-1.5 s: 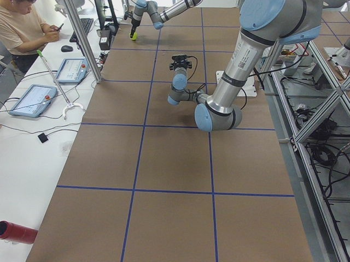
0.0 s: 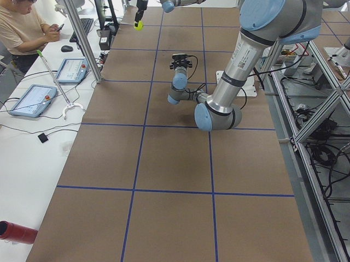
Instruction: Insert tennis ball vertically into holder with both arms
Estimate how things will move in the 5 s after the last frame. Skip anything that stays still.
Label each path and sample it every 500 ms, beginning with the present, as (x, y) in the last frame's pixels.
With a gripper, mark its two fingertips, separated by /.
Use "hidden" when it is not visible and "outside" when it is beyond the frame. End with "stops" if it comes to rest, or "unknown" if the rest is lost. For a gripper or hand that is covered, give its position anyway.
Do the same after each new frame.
yellow tennis ball: (138, 25) (152, 32) (165, 38) (176, 44) (178, 45) hidden hidden hidden hidden hidden hidden
robot's right gripper: (139, 29)/(141, 26) (155, 31)/(158, 30) (168, 39)/(171, 38) (175, 46)/(177, 44) (176, 48)/(178, 46) (177, 49)/(179, 46) (177, 48)/(179, 45) (177, 44)/(180, 41) (173, 36)/(175, 32) (163, 25)/(163, 19) (150, 15)/(149, 10)

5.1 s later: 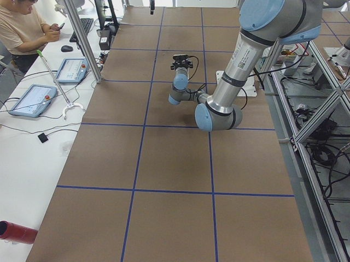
robot's left gripper: (177, 62)/(188, 61) (177, 61)/(189, 60) (177, 60)/(190, 60) (178, 58)/(191, 59) (180, 51)/(193, 51) (170, 50)/(184, 49) (151, 62)/(165, 59) (126, 81)/(141, 76) (107, 98)/(121, 91) (101, 121)/(114, 111) (98, 148)/(112, 137)
robot's right gripper: (150, 15)/(148, 10) (149, 15)/(147, 10) (149, 15)/(148, 10) (149, 15)/(148, 10) (151, 15)/(150, 10) (157, 13)/(157, 8) (164, 12)/(164, 7) stops

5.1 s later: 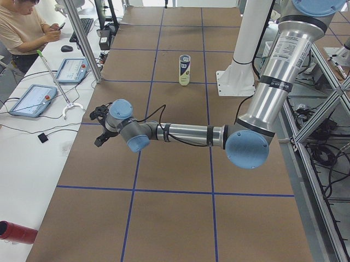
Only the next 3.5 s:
robot's left gripper: (98, 151)/(111, 139) (92, 172)/(105, 157) (88, 178)/(99, 161) (108, 190)/(114, 172) (129, 189)/(133, 170) (135, 191)/(138, 172) (133, 195)/(136, 175) (129, 198)/(132, 179)

